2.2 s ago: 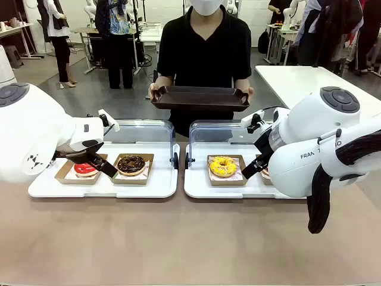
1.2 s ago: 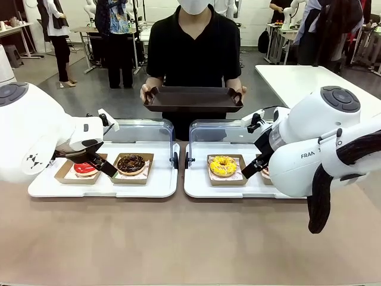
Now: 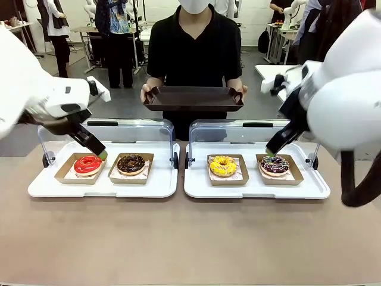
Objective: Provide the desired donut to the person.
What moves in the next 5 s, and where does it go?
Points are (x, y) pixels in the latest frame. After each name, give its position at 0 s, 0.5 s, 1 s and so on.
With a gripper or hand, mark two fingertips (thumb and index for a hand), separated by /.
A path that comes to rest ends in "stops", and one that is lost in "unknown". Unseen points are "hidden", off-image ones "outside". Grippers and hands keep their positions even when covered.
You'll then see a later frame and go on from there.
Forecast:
dark brown serving tray with handles: (193, 98) (193, 99) (192, 99) (192, 99) (192, 98) (191, 97) (190, 98) (190, 97) (189, 96) (187, 96) (182, 96)
hand on the right: (239, 90)/(239, 100) (238, 90)/(238, 100) (238, 91)/(238, 101) (238, 91)/(238, 101) (237, 90)/(237, 100) (236, 89)/(236, 99) (235, 90)/(235, 99) (246, 77)/(252, 83) (258, 64)/(270, 66) (270, 61)/(284, 63) (283, 95)/(287, 114)
robot's left gripper: (104, 158)/(85, 143) (84, 124)/(63, 109) (84, 125)/(63, 110) (73, 115)/(60, 105) (12, 92)/(26, 90) outside outside outside outside stops
robot's right gripper: (291, 138)/(269, 153) (302, 102)/(277, 117) (302, 102)/(277, 116) (302, 98)/(288, 103) (332, 89)/(341, 89) (369, 88)/outside outside outside stops

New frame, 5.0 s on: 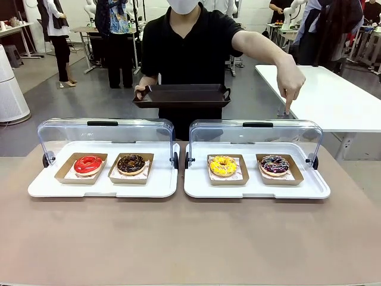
robot's right gripper: (380, 79)/outside (380, 79)/outside (380, 79)/outside (380, 79)/outside (356, 88)/(367, 103) (298, 140)/(313, 166) (292, 161)/(303, 186) (289, 159)/(300, 185) (291, 165)/(298, 188) (282, 168)/(289, 187) (288, 168)/(294, 187)

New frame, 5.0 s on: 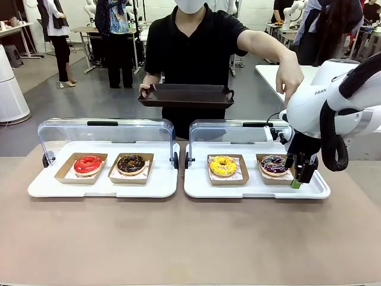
boxed dark donut with white drizzle: (279, 169) (279, 169) (279, 169) (279, 169) (279, 169) (279, 169) (279, 169) (279, 169) (282, 169) (299, 158) (302, 124)
hand on the right: (280, 92)/(286, 109) (280, 92)/(286, 110) (280, 95)/(286, 111) (282, 95)/(287, 113) (278, 94)/(283, 101) (256, 97)/(263, 102) (245, 95)/(249, 103) (236, 92)/(237, 103) (235, 91)/(235, 103) (234, 89)/(235, 100) (233, 87)/(234, 98)
robot's right gripper: (288, 168)/(294, 187) (285, 169)/(292, 188) (290, 169)/(295, 187) (293, 169)/(297, 187) (293, 172)/(297, 189) (294, 181)/(295, 186) (294, 185)/(295, 185) (294, 185)/(294, 185) (296, 181)/(296, 181) (327, 170)/(327, 171) (337, 132)/(337, 132)

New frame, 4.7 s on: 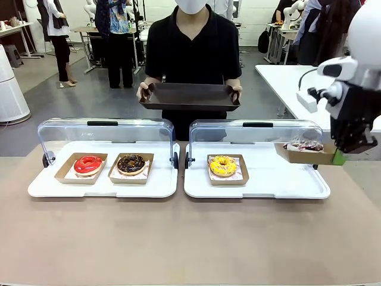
boxed dark donut with white drizzle: (307, 153) (298, 105) (282, 100) (281, 99) (281, 99) (281, 99) (251, 74) (225, 73) (207, 90) (202, 100) (204, 102)
dark brown serving tray with handles: (190, 97) (189, 95) (184, 94) (180, 101) (180, 104) stops
hand on the left: (147, 87)/(142, 98) (145, 85)/(140, 97) (136, 83)/(131, 95) (128, 88)/(124, 101) (126, 90)/(123, 105) stops
robot's right gripper: (337, 160)/(337, 161) (329, 115)/(330, 115) (304, 106)/(304, 106) (307, 105)/(307, 106) (307, 105)/(308, 105) (307, 105)/(308, 105) (288, 80)/(288, 81) (231, 79)/(231, 80) (215, 100)/(215, 100) (217, 109)/(217, 110) (220, 100)/(222, 112)

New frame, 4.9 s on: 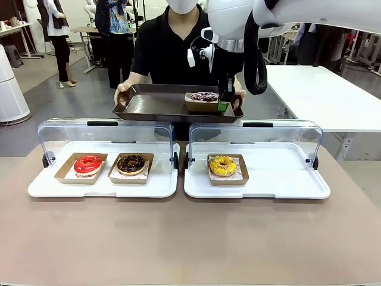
boxed dark donut with white drizzle: (204, 102) (204, 103) (204, 105) (203, 106) (203, 101) (208, 94) (210, 94) stops
dark brown serving tray with handles: (179, 104) (178, 104) (177, 104) (175, 105) (176, 102) (183, 95) (187, 94) (189, 95) stops
hand on the left: (124, 90)/(122, 104) (124, 91)/(121, 105) (123, 91)/(121, 105) (122, 92)/(119, 106) (123, 88)/(121, 102) (134, 83)/(131, 97) (140, 83)/(137, 96) (144, 84)/(141, 96) (145, 84)/(142, 96) (147, 83)/(143, 95) (145, 81)/(142, 95)
hand on the right: (236, 93)/(236, 106) (236, 93)/(235, 107) (236, 94)/(234, 107) (233, 94)/(232, 108) (232, 90)/(232, 104) (233, 85)/(234, 98) (232, 84)/(234, 97) (232, 84)/(233, 96) (231, 83)/(234, 96) stops
robot's right gripper: (220, 103)/(221, 113) (220, 97)/(222, 111) (220, 96)/(222, 112) (225, 96)/(227, 111) (282, 91)/(292, 106) (315, 125)/(326, 144) (315, 127)/(325, 146) (302, 120)/(316, 135) (324, 107)/(341, 119) (348, 95)/(364, 106) (346, 95)/(362, 106)

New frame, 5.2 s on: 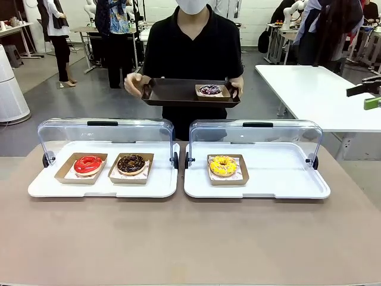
boxed dark donut with white drizzle: (212, 92) (211, 92) (209, 92) (207, 93) (204, 93) (201, 93) (199, 93) (202, 94) (207, 94) (210, 95) (213, 95)
dark brown serving tray with handles: (191, 93) (190, 93) (188, 93) (186, 94) (183, 95) (181, 95) (180, 95) (181, 95) (185, 95) (189, 95) (192, 95)
hand on the left: (139, 77)/(141, 95) (131, 76)/(127, 87) (129, 81)/(124, 93) (130, 91)/(128, 107) (131, 98)/(131, 119) (131, 97)/(131, 116) (131, 97)/(130, 117) (132, 98)/(132, 116) (135, 98)/(134, 117) (137, 97)/(135, 117) (138, 97)/(136, 117)
hand on the right: (230, 80)/(235, 95) (230, 82)/(234, 94) (229, 83)/(232, 94) (226, 83)/(229, 95) (224, 83)/(227, 95) (221, 83)/(224, 95) (220, 84)/(223, 95) (222, 84)/(225, 96) (228, 85)/(230, 96) (231, 85)/(234, 97) (233, 86)/(236, 98)
robot's left gripper: outside outside outside outside outside (4, 113)/(26, 94) (68, 137)/(82, 118) (90, 165)/(102, 146) (94, 167)/(106, 147) (94, 167)/(106, 147) (97, 176)/(109, 158)

